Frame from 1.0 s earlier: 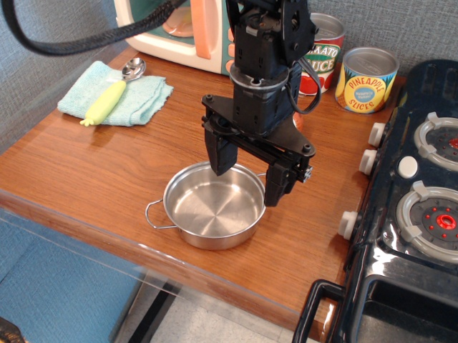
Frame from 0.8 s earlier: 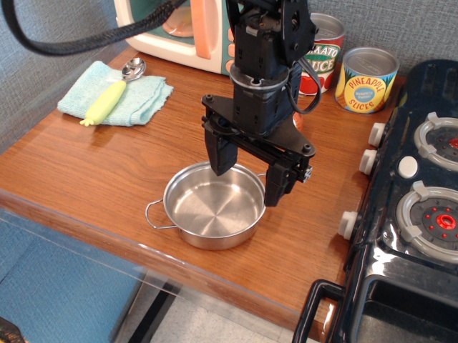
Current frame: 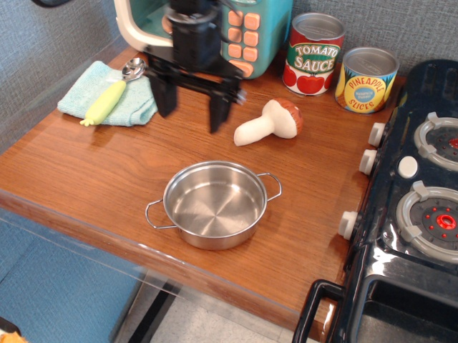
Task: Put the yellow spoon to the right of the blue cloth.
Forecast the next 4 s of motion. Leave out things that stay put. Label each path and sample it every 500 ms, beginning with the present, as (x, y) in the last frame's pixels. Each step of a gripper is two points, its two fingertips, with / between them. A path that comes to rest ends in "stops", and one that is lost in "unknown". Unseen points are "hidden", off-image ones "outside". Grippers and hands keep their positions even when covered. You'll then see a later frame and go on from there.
yellow-handled spoon: (113, 92) (113, 92) (113, 92) (113, 92) (112, 92) (143, 95) (198, 101) (219, 129) (220, 130)
black robot gripper: (165, 116)/(215, 131) (101, 103)/(149, 113) (82, 101)/(130, 110) (75, 113)/(118, 120) (81, 119)/(107, 124) (114, 123)/(138, 128) (166, 129)/(190, 135) (186, 154)/(214, 162) (186, 142)/(231, 163)

